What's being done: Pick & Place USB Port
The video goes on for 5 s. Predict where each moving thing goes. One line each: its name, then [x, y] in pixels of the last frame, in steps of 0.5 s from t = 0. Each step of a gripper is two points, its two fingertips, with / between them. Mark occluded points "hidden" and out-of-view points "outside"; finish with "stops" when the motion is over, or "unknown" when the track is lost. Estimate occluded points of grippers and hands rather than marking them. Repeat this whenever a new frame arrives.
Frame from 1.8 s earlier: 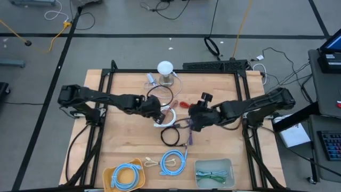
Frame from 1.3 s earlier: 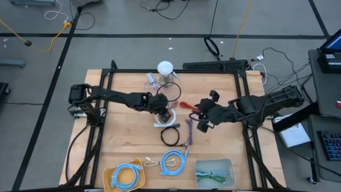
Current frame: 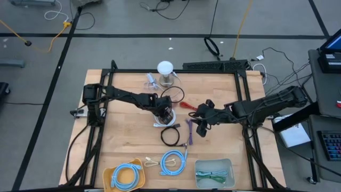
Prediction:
pink cable bundle: [169, 110] [181, 105] [172, 81] [180, 95] [185, 98] [187, 98] [188, 99] [190, 100] [198, 110] [219, 146] hidden
robot's left gripper: [164, 113]/[167, 116] [177, 110]/[177, 110] [170, 91]/[170, 91] [178, 106]/[178, 106] [183, 109]/[183, 110] [185, 108]/[185, 109] [185, 107]/[185, 107] [183, 107]/[185, 110] [151, 102]/[157, 109] [148, 102]/[152, 106] [147, 112]/[151, 116]
robot's right gripper: [191, 120]/[192, 116] [183, 121]/[185, 118] [180, 109]/[180, 106] [183, 100]/[183, 97] [183, 101]/[182, 98] [182, 101]/[182, 98] [182, 102]/[181, 101] [182, 103]/[182, 103] [193, 113]/[193, 112] [216, 152]/[216, 152] [215, 177]/[215, 176]

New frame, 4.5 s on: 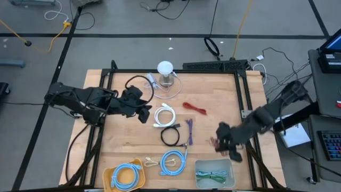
pink cable bundle: [219, 146] hidden hidden hidden [211, 171] stops
robot's left gripper: [148, 102]/[152, 106] [147, 112]/[151, 116] [146, 119]/[149, 123] [145, 120]/[148, 125] [154, 123]/[155, 128] [146, 128]/[149, 132] [156, 119]/[160, 120] [159, 119]/[162, 121] [158, 132]/[161, 134] [160, 151]/[163, 153] [157, 155]/[160, 158]
robot's right gripper: [216, 152]/[216, 152] [215, 177]/[215, 176] [216, 175]/[216, 173] [211, 171]/[212, 168] [199, 117]/[199, 117] [206, 103]/[206, 102] [207, 97]/[209, 96] [201, 99]/[203, 96] [188, 119]/[189, 117] [189, 119]/[189, 117] [190, 123]/[191, 121]

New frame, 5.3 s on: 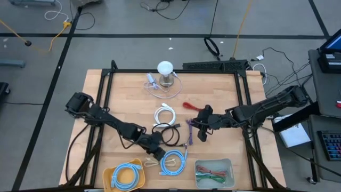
blue coiled cable: [173, 162] [173, 162] [176, 170] [175, 169] [175, 168] [175, 168] [175, 168] [175, 167] [174, 168] [174, 165] [163, 150]
robot's left gripper: [160, 155]/[163, 157] [165, 155]/[167, 157] [170, 161]/[172, 165] [163, 154]/[165, 158] [165, 155]/[167, 160] [165, 157]/[168, 163] [167, 157]/[170, 164] [166, 157]/[169, 163] [167, 159]/[167, 160] [167, 157]/[167, 157] [157, 141]/[157, 141]

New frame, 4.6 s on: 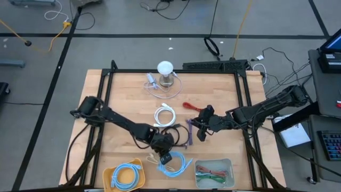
blue coiled cable: [174, 164] [161, 147] [147, 154] [133, 161] [125, 167] [126, 170] [127, 174] [127, 176] [128, 177] stops
robot's left gripper: [168, 155]/[168, 155] [156, 137]/[156, 137] [139, 140]/[139, 140] [121, 147]/[121, 147] [116, 157]/[116, 158] [115, 164]/[115, 165] [114, 167]/[114, 167] [114, 166]/[114, 166] [118, 161]/[121, 166] [126, 174]/[126, 174] [125, 169]/[125, 169]

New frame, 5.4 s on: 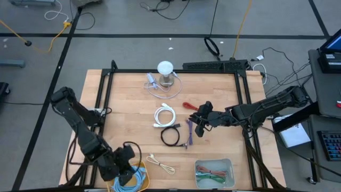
robot's left gripper: [134, 172]/[134, 172] [125, 189]/[125, 189] [127, 181]/[127, 181] [130, 184]/[130, 184] [132, 184]/[132, 185] [138, 183]/[140, 187] [145, 132]/[146, 135] [151, 118]/[151, 121] [157, 124]/[156, 126] [162, 125]/[160, 127] [163, 123]/[162, 125]
robot's right gripper: [189, 118]/[189, 116] [189, 117]/[190, 116] [189, 117]/[189, 116] [189, 117]/[190, 116] [188, 116]/[189, 115] [188, 116]/[189, 115] [188, 116]/[189, 115] [188, 111]/[189, 109] [186, 103]/[187, 102] [185, 104]/[186, 103] [185, 108]/[187, 107]

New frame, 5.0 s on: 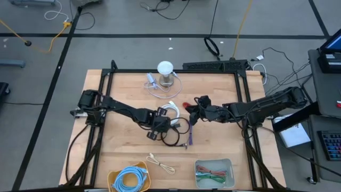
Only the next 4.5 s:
white coiled cable: [169, 114] [166, 113] [163, 113] [148, 125] [126, 151] [133, 125] [143, 110] [143, 100] stops
robot's left gripper: [163, 123]/[162, 125] [161, 117]/[160, 119] [158, 118]/[158, 118] [140, 119]/[140, 120] [115, 149]/[115, 150] [125, 127]/[125, 128] [136, 113]/[135, 113] [135, 106]/[135, 107] [133, 102]/[133, 102] [133, 104]/[133, 104]
robot's right gripper: [185, 108]/[187, 107] [186, 107]/[187, 106] [186, 108]/[187, 107] [185, 107]/[187, 106] [186, 101]/[187, 100] [168, 107]/[169, 107] [155, 117]/[155, 117] [153, 118]/[152, 121] [150, 107]/[148, 113] [155, 95]/[151, 101]

